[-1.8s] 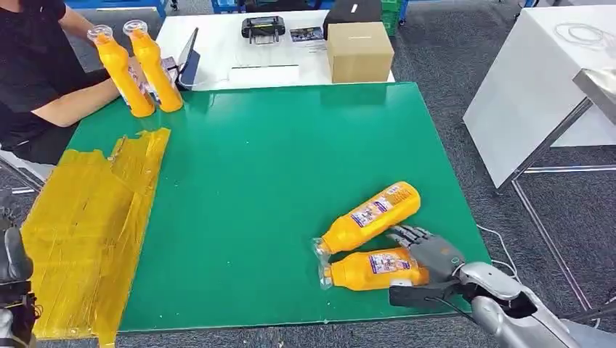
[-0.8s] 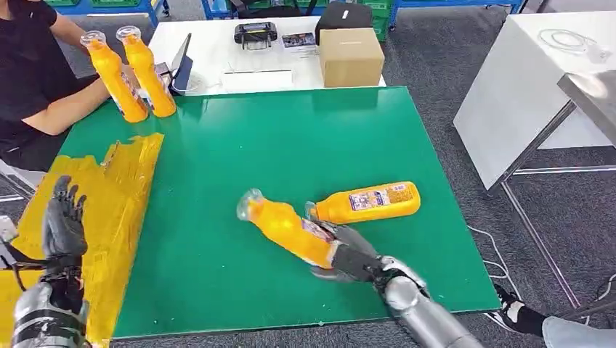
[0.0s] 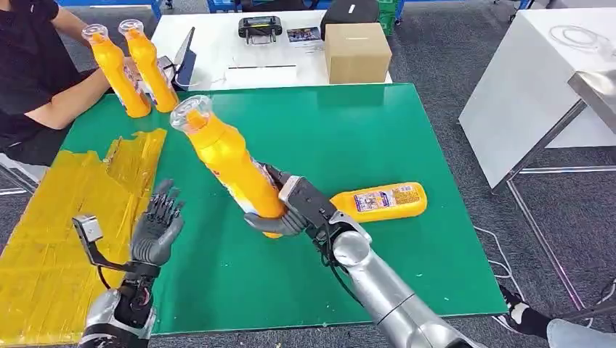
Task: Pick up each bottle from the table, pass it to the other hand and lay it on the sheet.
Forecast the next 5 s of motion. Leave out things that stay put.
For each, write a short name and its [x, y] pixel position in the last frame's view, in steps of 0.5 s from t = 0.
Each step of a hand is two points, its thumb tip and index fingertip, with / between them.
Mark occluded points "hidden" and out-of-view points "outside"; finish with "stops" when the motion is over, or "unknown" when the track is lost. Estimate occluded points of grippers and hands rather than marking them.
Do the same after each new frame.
orange juice bottle: [232, 168] [221, 186] [211, 203] [200, 221] [197, 223] [194, 226] [159, 218] [110, 213] [115, 232] [120, 251] [124, 255]
left robot hand: [181, 219]/[168, 181] [186, 220]/[172, 177] [191, 220]/[176, 172] [196, 221]/[180, 168] [196, 223]/[180, 177] [196, 226]/[181, 185] [170, 222]/[140, 193] [137, 224]/[91, 201] [147, 249]/[122, 212] [158, 273]/[152, 223] [170, 280]/[167, 227]
right robot hand: [245, 217]/[256, 167] [237, 230]/[246, 181] [229, 244]/[235, 195] [221, 257]/[225, 209] [220, 255]/[222, 203] [218, 253]/[219, 198] [235, 234]/[234, 185] [279, 204]/[275, 164] [320, 199]/[314, 148] [360, 193]/[352, 132] [380, 194]/[368, 132]

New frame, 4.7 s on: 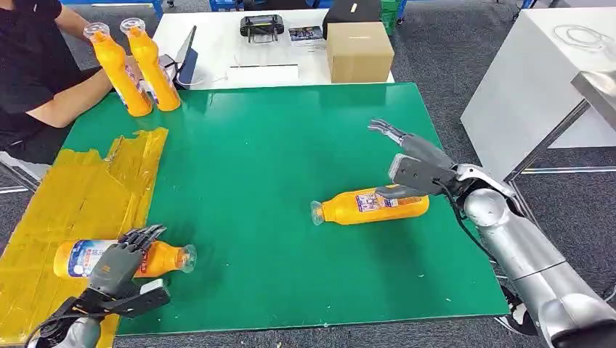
orange juice bottle: [122, 259] [125, 252] [125, 252] [121, 250] [75, 234] [3, 171] [88, 73] [96, 76] stops
orange juice bottle: [372, 204] [372, 204] [372, 204] [372, 204] [372, 204] [372, 209] [373, 213] [319, 190] [258, 167] [247, 194] [239, 211]
left robot hand: [162, 283]/[165, 228] [175, 279]/[169, 226] [120, 233]/[129, 181] [75, 197]/[96, 144] [75, 195]/[97, 144] [78, 199]/[95, 150] [82, 199]/[100, 150] [83, 203]/[107, 152] [104, 189]/[123, 140] [162, 198]/[150, 143] [203, 211]/[177, 150]
right robot hand: [376, 191]/[368, 126] [383, 196]/[369, 137] [406, 214]/[387, 159] [419, 230]/[398, 179] [393, 232]/[375, 186] [352, 237]/[350, 193] [356, 232]/[358, 199] [310, 208]/[313, 170] [253, 190]/[264, 145] [243, 219]/[250, 171] [236, 236]/[241, 188]
human hand on the left: [132, 65]/[146, 77] [133, 65]/[147, 77] [103, 128]/[106, 145] [77, 185]/[71, 207] [45, 211]/[34, 237] [12, 159]/[19, 173] [85, 94]/[106, 111] [95, 97]/[116, 116] [58, 83]/[75, 88] [66, 103]/[72, 114] [72, 115]/[71, 129]
human hand on the right: outside outside outside [129, 61]/[139, 67] [129, 61]/[139, 67] [131, 62]/[141, 68] [98, 65]/[108, 73] [80, 69]/[90, 75] [70, 65]/[79, 72] [71, 67]/[78, 76] [68, 65]/[74, 74]

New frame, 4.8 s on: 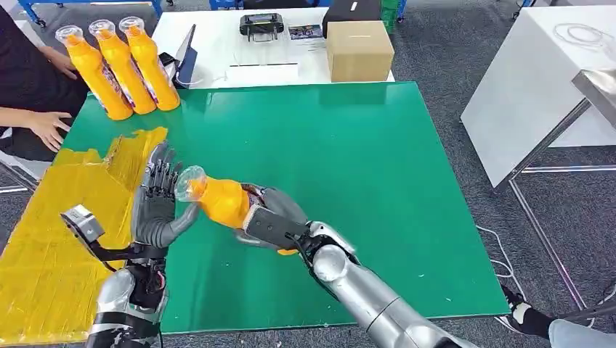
orange juice bottle: [241, 211] [238, 212] [228, 217] [216, 234] [215, 243] [215, 246] [212, 246] [209, 245] [185, 237] [161, 229] [139, 226]
left robot hand: [196, 204]/[166, 144] [214, 223]/[194, 159] [217, 231]/[200, 166] [208, 232]/[192, 165] [204, 236]/[189, 178] [203, 237]/[189, 206] [201, 236]/[187, 205] [198, 236]/[185, 205] [190, 240]/[185, 209] [182, 244]/[185, 212] [175, 253]/[184, 221]
right robot hand: [237, 236]/[243, 186] [234, 237]/[240, 190] [227, 242]/[231, 194] [218, 259]/[218, 212] [216, 266]/[217, 221] [215, 269]/[218, 224] [223, 263]/[218, 210] [232, 258]/[218, 196] [244, 236]/[232, 180] [257, 214]/[245, 164] [266, 195]/[254, 151]
human hand on the right: [71, 67]/[77, 78] [64, 62]/[69, 69] [55, 60]/[60, 68] [64, 62]/[71, 69] [64, 63]/[72, 69] [64, 63]/[72, 69] [64, 62]/[72, 69] [64, 61]/[71, 68] [65, 63]/[72, 71] [66, 66]/[73, 74] [66, 69]/[74, 76]

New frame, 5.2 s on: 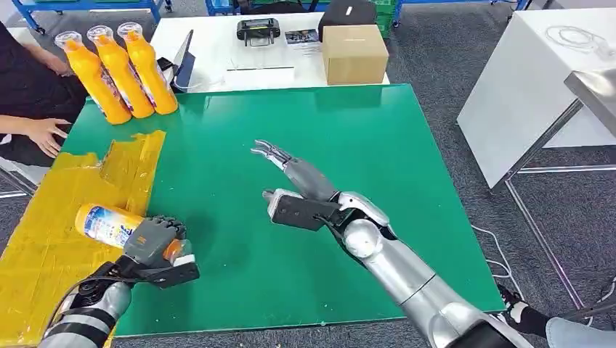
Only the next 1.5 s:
orange juice bottle: [131, 233] [124, 234] stops
left robot hand: [171, 263]/[184, 232] [162, 265]/[177, 235] [154, 265]/[171, 237] [166, 267]/[173, 219]

